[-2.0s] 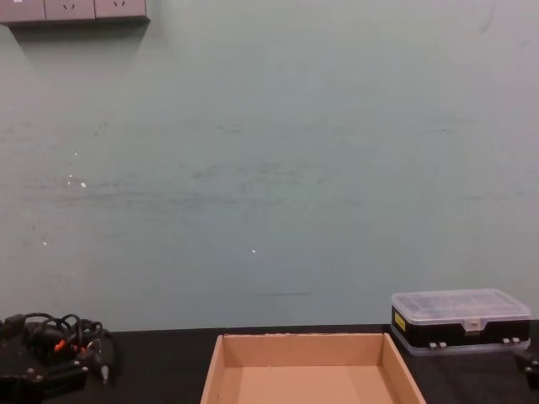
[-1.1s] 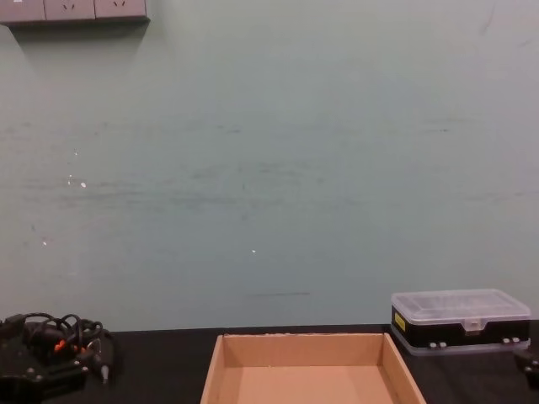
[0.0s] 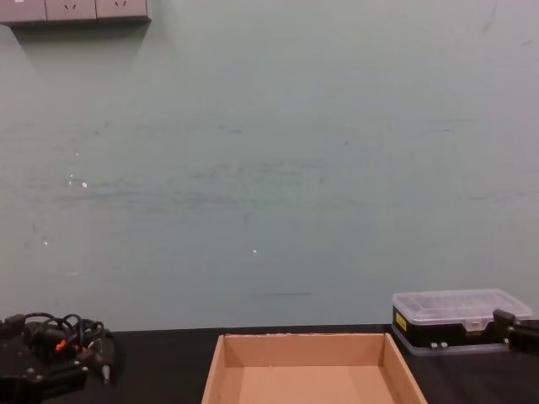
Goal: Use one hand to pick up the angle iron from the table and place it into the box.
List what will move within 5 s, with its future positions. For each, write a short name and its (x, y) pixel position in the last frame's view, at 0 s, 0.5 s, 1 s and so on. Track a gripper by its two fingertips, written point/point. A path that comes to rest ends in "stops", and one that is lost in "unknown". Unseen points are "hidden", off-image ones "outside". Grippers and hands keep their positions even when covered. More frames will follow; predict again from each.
grey metal angle iron: hidden hidden hidden hidden hidden hidden hidden hidden (384, 327) (339, 277) (314, 291)
robot's right gripper: (501, 319)/outside (469, 368)/(502, 317) outside outside outside outside outside outside (374, 346)/(387, 322) (313, 266)/(333, 251) (284, 284)/(304, 273)

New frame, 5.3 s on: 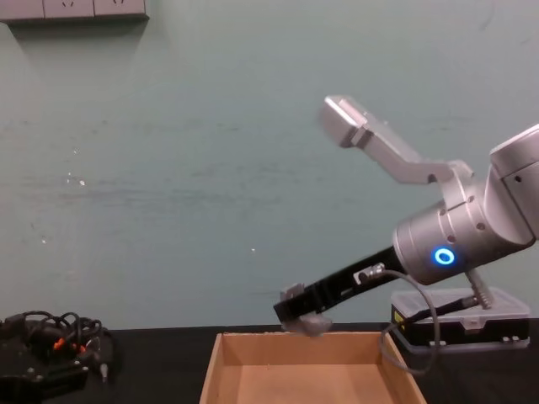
grey metal angle iron: (304, 311) (311, 353) (319, 378) (323, 390) stops
robot's right gripper: (281, 314)/(300, 303) (288, 364)/(306, 350) (292, 376)/(311, 362) (284, 381)/(317, 355) (280, 384)/(321, 352) (273, 316)/(316, 292) (300, 346)/(328, 304) outside/(340, 367) outside outside outside

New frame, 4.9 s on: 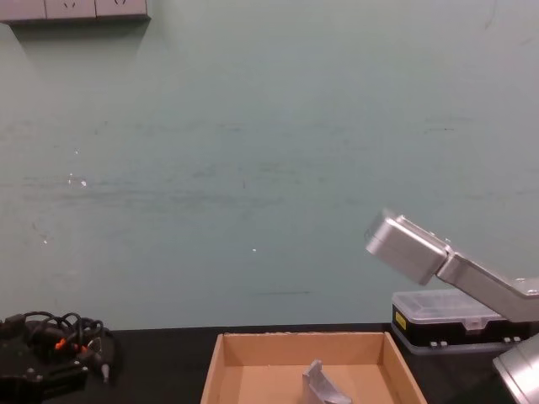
grey metal angle iron: hidden hidden hidden hidden hidden hidden hidden (297, 357) (281, 374) (278, 385) hidden
robot's right gripper: outside outside outside outside outside outside (297, 370)/(299, 364) (280, 348)/(283, 344) (263, 373)/(266, 369) (261, 377)/(265, 373) (251, 385)/(268, 367)

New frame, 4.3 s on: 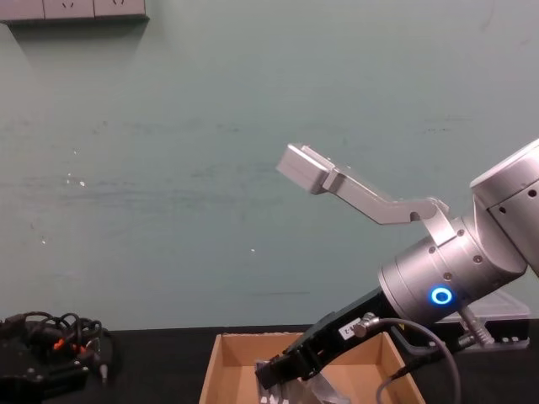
robot's right gripper: (262, 378)/(265, 374) (254, 382)/(266, 369) (245, 391)/(273, 362) (242, 395)/(277, 358) (235, 345)/(269, 314) outside/(187, 356) outside outside outside outside outside

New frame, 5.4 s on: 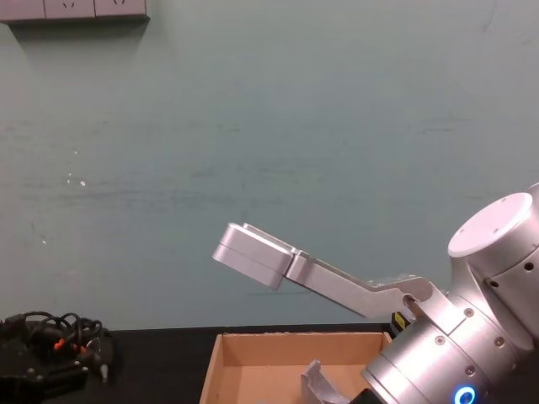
grey metal angle iron: hidden hidden hidden hidden (194, 402) (267, 352) (344, 363) (354, 391) (346, 402) (343, 402) hidden
robot's right gripper: outside outside outside outside outside (268, 323)/(270, 319) (342, 350)/(344, 347) (350, 379)/(352, 376) (344, 401)/(346, 397) outside outside/(348, 402)

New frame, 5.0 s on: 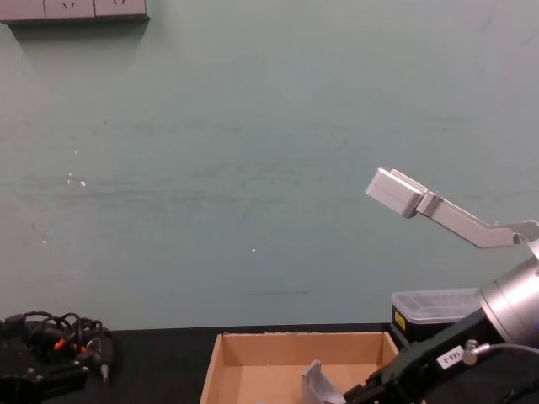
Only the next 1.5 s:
robot's right gripper: outside/(348, 402) outside/(342, 384) (333, 314)/(365, 277) (389, 342)/(435, 305)

